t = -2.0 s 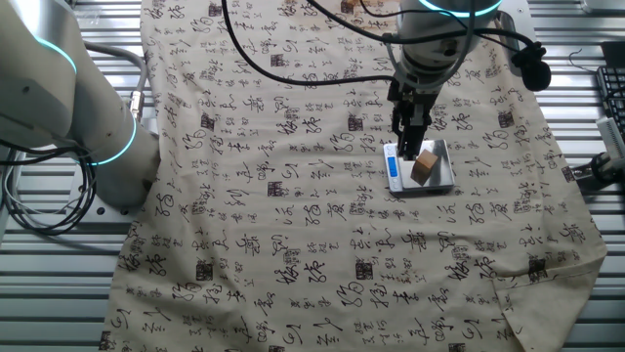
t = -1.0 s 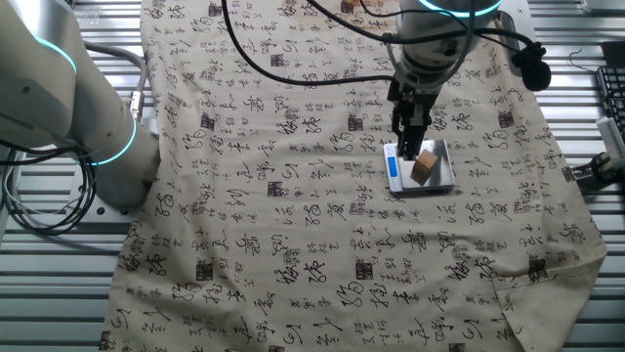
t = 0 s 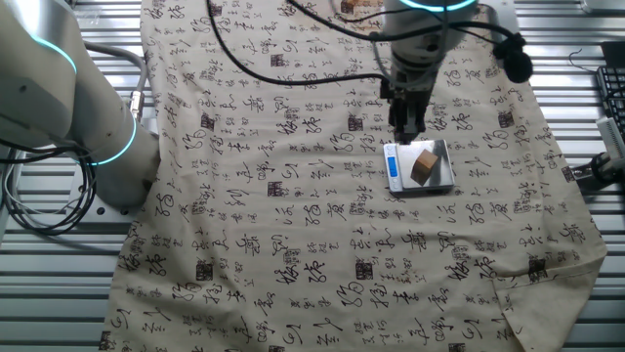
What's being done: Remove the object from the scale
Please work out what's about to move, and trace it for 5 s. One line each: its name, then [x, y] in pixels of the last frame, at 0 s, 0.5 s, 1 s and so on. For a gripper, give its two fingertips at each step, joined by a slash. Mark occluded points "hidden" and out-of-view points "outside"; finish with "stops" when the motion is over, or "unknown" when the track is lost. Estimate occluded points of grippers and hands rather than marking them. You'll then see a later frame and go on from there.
gripper: [400, 120]/[401, 142] [398, 131]/[398, 131] [399, 131]/[399, 131] [399, 131]/[399, 131] [399, 131]/[399, 131] [399, 132]/[399, 132] [412, 130]/[412, 130] [430, 127]/[430, 127] [431, 131]/[431, 131] [432, 139]/[432, 139] [434, 143]/[434, 143]

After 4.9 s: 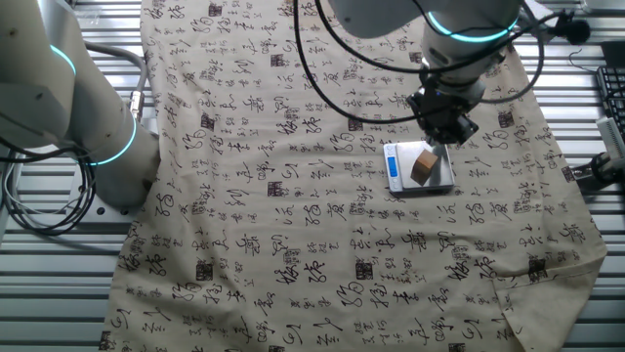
gripper: [433, 142]/[433, 142] [434, 144]/[434, 144] [430, 143]/[436, 148] [424, 143]/[440, 156] [423, 145]/[439, 157] [422, 147]/[438, 159] [421, 148]/[437, 160] [421, 150]/[436, 161] stops

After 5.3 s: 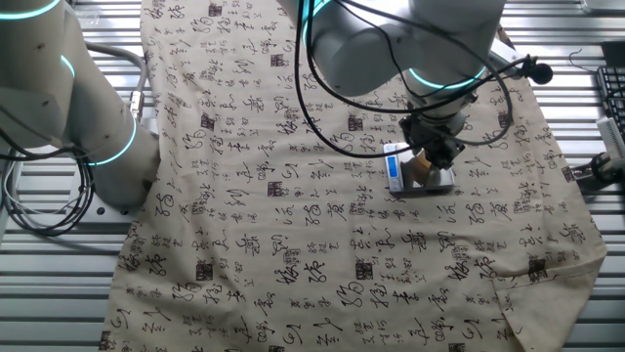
small wooden block: [425, 163] [422, 162] [424, 160] [429, 152] [431, 146] [427, 135] [419, 116] [410, 97] [408, 92] [407, 96] [403, 104]
gripper: [419, 153]/[433, 165] [421, 155]/[431, 164] [423, 154]/[433, 163] [429, 142]/[439, 152] [431, 141]/[440, 152] [428, 125]/[433, 137] [415, 100]/[418, 112] [412, 88]/[414, 100] [413, 86]/[415, 98] [411, 89]/[413, 101] [406, 101]/[407, 112]

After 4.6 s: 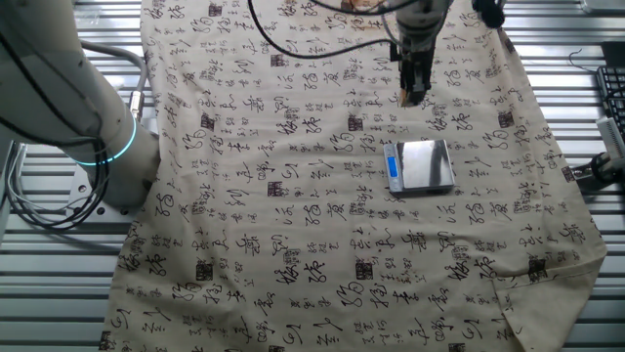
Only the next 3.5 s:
small wooden block: [406, 97] [402, 106] [401, 108] [399, 110] [396, 115] stops
gripper: [410, 92]/[412, 103] [406, 101]/[408, 113] [405, 101]/[407, 112] [405, 101]/[407, 112] [404, 98]/[408, 115] [404, 91]/[410, 119] [409, 75]/[416, 108] [411, 72]/[418, 106]

